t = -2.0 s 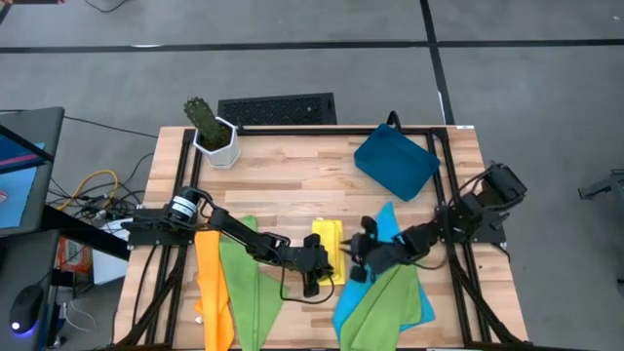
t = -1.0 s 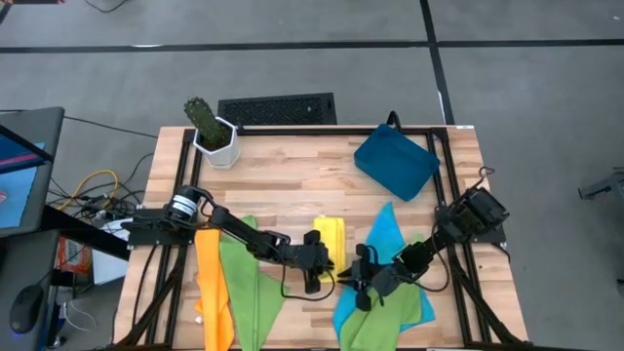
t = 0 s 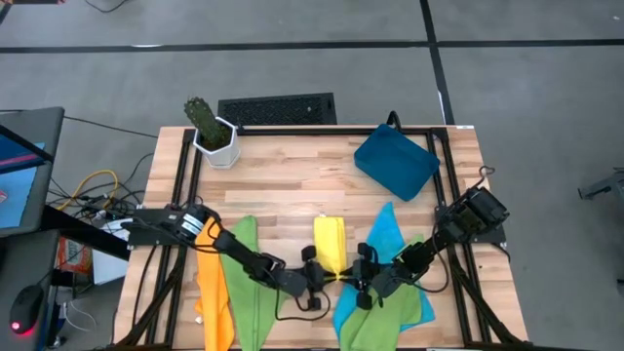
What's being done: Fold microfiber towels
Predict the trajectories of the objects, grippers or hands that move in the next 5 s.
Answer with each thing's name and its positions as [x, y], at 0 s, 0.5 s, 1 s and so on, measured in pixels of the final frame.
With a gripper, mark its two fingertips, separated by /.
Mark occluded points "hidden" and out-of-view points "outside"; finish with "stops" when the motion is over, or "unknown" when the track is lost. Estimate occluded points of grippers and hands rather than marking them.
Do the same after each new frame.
robot's left gripper: [336, 275]/[336, 278] [336, 276]/[336, 279] [336, 276]/[336, 280] [336, 265]/[336, 269] [336, 269]/[337, 272] [335, 270]/[336, 273] [336, 268]/[336, 271] [335, 260]/[335, 264] [351, 274]/[351, 277] [348, 278]/[348, 281] [348, 279]/[347, 282]
robot's right gripper: [339, 279]/[340, 273] [332, 258]/[333, 252] [330, 254]/[331, 249] [331, 252]/[331, 248] [333, 247]/[334, 244] [329, 232]/[330, 228] [327, 232]/[328, 229] [327, 231]/[328, 230] [327, 231]/[327, 230] [328, 227]/[328, 226] [340, 208]/[341, 206]

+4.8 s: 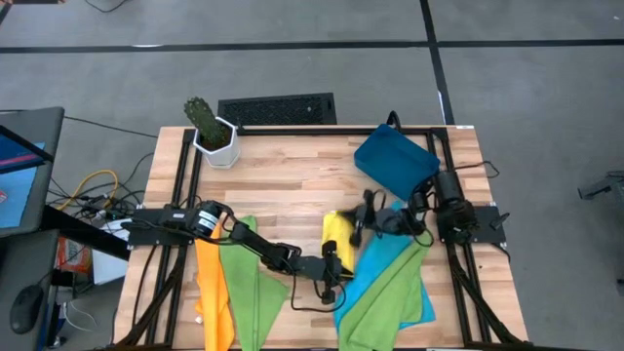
yellow microfiber towel: [337, 244] [335, 245] [331, 245] [329, 241] [329, 234] [329, 228] [342, 202] [359, 171] [375, 140] [384, 152] [391, 163]
robot's left gripper: [348, 279]/[348, 282] [342, 278]/[342, 281] [327, 280]/[327, 284] [305, 271]/[305, 275] [294, 266]/[294, 269] [287, 255]/[287, 258] [282, 244]/[282, 247] [278, 241]/[279, 244] stops
robot's right gripper: [337, 214]/[338, 212] [341, 210]/[342, 207] [332, 214]/[336, 198] [333, 222]/[337, 208] [334, 226]/[335, 220] [335, 211]/[335, 210] [345, 165]/[345, 164] [367, 129]/[367, 129] [401, 135]/[401, 135] [411, 155]/[411, 155] [406, 163]/[415, 162]

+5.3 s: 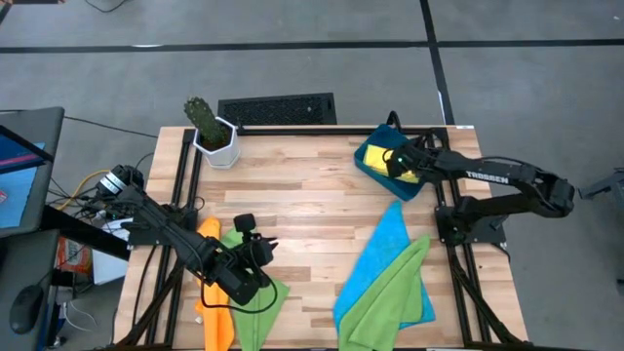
green microfiber towel: [251, 286] [251, 286] [251, 286] [251, 286] [251, 286] [251, 286] [259, 283] [285, 267] [286, 257] stops
robot's left gripper: [276, 238]/[277, 242] [257, 248]/[259, 254] [262, 215]/[268, 228] [250, 211]/[255, 222] [247, 215]/[251, 226] [246, 224]/[246, 224] [265, 218]/[265, 219] [281, 221]/[281, 221] [278, 214]/[278, 214] [276, 215]/[276, 216] [272, 214]/[272, 215]
robot's right gripper: [402, 159]/[416, 156] [368, 204]/[376, 194] [373, 238]/[379, 226] [372, 236]/[379, 224] [372, 236]/[378, 224] [371, 236]/[377, 224] [357, 233]/[360, 219] [339, 226]/[341, 209] [323, 248]/[323, 232] [315, 249]/[315, 235] [309, 253]/[309, 245]

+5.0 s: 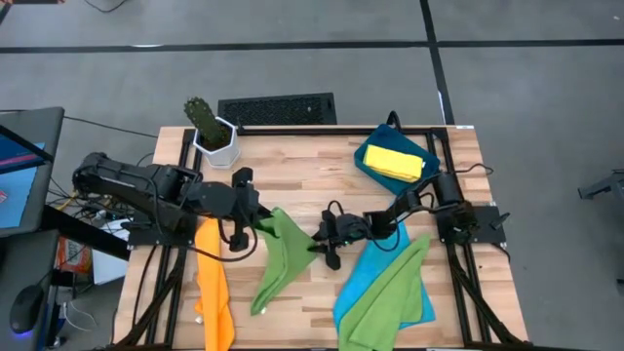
green microfiber towel: [284, 256] [295, 242] [306, 227] [314, 210] [309, 181] [308, 190] [309, 228] stops
robot's left gripper: [272, 214]/[272, 215] [262, 203]/[262, 203] [258, 191]/[258, 191] [259, 193]/[259, 193] [243, 148]/[243, 148] [249, 219]/[249, 219] [259, 238]/[259, 238] [258, 231]/[258, 231] [257, 226]/[257, 227] [258, 215]/[261, 219] [265, 214]/[268, 219]
robot's right gripper: [309, 253]/[309, 245] [320, 236]/[320, 236] [350, 186]/[350, 186] [367, 172]/[367, 171] [360, 133]/[360, 132] [364, 211]/[364, 210] [365, 223]/[365, 222] [363, 210]/[364, 209] [365, 207]/[366, 202] [367, 202]/[370, 194] [351, 217]/[353, 209]

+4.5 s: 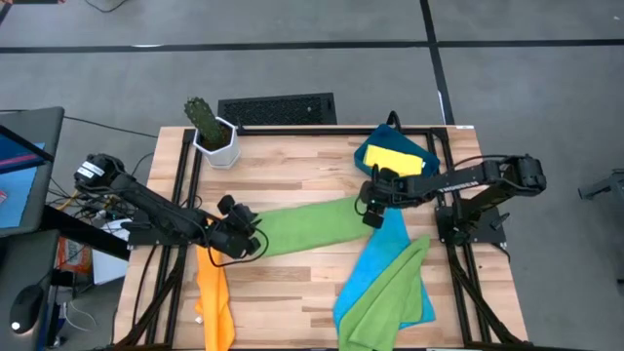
robot's left gripper: [258, 215]/[261, 219] [265, 214]/[268, 219] [271, 233]/[271, 233] [270, 235]/[271, 235] [269, 234]/[269, 234] [258, 226]/[259, 226] [263, 220]/[263, 220] [271, 230]/[271, 230] [264, 236]/[264, 236] stops
robot's right gripper: [367, 202]/[370, 194] [351, 217]/[353, 209] [364, 225]/[365, 221] [358, 225]/[359, 220] [355, 238]/[356, 234] [354, 244]/[354, 242] [337, 239]/[337, 237] [315, 248]/[315, 246] [318, 247]/[318, 246] [302, 242]/[302, 241] [295, 247]/[295, 246]

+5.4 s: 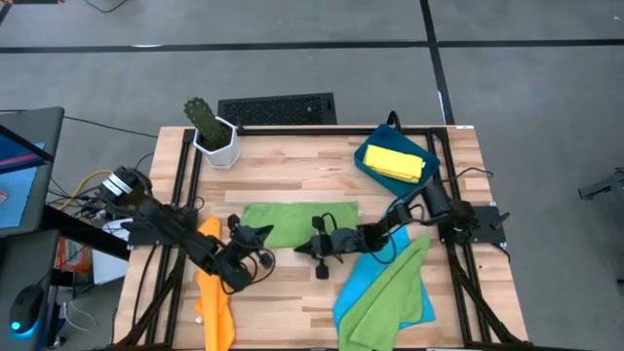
robot's left gripper: [274, 226]/[274, 226] [301, 234]/[301, 234] [303, 238]/[303, 238] [303, 237]/[303, 237] [308, 234]/[308, 234] [308, 240]/[308, 240] stops
robot's right gripper: [295, 251]/[295, 250] [331, 239]/[331, 239] [335, 239]/[335, 239] [345, 235]/[345, 232] [356, 247]/[355, 236] [357, 246]/[357, 237] [357, 239]/[357, 237] [345, 239]/[345, 238] [328, 239]/[328, 238] [326, 239]/[325, 237] [324, 241]/[323, 240]

